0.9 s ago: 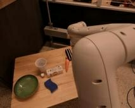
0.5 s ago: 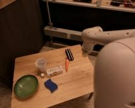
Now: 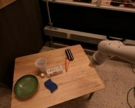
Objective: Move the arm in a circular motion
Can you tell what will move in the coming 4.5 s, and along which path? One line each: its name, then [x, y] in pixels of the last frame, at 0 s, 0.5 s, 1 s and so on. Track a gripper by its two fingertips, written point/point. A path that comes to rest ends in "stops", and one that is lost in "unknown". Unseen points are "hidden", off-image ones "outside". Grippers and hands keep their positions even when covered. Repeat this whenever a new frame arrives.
robot's right gripper: [90, 65]/[89, 66] [79, 71]/[79, 72] [59, 75]/[58, 77] [42, 74]/[41, 76] [41, 65]/[41, 66] [52, 53]/[51, 55] [66, 49]/[65, 50] [80, 52]/[79, 53] [88, 64]/[87, 65] [80, 71]/[80, 73]

